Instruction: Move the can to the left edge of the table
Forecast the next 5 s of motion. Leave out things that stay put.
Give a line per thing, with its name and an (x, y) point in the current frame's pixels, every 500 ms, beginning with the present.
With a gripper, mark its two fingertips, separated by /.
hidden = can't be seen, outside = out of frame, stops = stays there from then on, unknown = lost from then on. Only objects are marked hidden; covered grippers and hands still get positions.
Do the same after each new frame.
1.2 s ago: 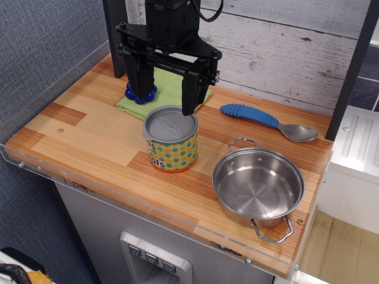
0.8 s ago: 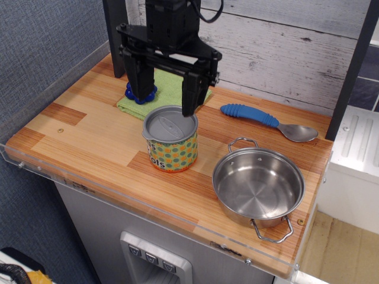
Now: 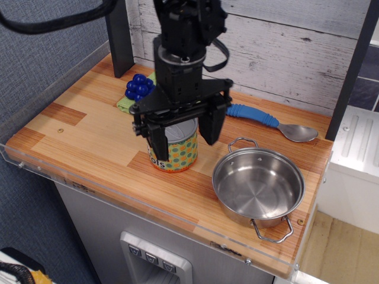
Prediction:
yellow patterned can with gray lid: (171, 139) (171, 139) (170, 138) (157, 135) (134, 129) (105, 119) (82, 107) (72, 100) (68, 98) stops
black robot gripper: (163, 160)/(211, 144) (177, 160)/(220, 141) (182, 162)/(221, 141) (163, 160)/(201, 139) (137, 155)/(173, 134) (108, 149)/(143, 128) (85, 137)/(119, 118) (74, 128)/(108, 111) (70, 127)/(104, 110) (70, 108)/(107, 96) (71, 89)/(110, 82)

